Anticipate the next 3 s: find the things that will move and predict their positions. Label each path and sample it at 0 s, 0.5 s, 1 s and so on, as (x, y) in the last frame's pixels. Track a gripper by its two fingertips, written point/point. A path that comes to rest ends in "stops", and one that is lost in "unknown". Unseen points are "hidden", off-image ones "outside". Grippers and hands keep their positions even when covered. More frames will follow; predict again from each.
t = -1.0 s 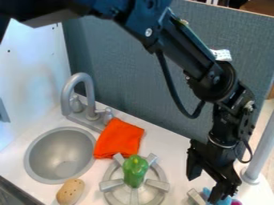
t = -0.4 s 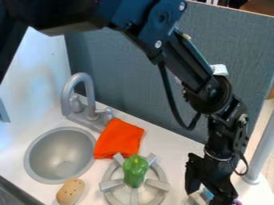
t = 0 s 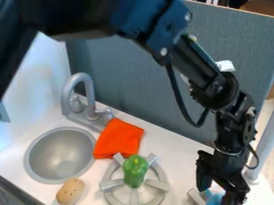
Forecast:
blue plush toy: (221, 203) (221, 203) (220, 203) (214, 199) (204, 176) (197, 163) (204, 164)
black robot gripper: (201, 191)/(223, 203) (205, 200)/(227, 203) (207, 203)/(226, 203) (204, 200)/(218, 201) (195, 174)/(208, 183) (188, 161)/(200, 169) (195, 163)/(207, 171)

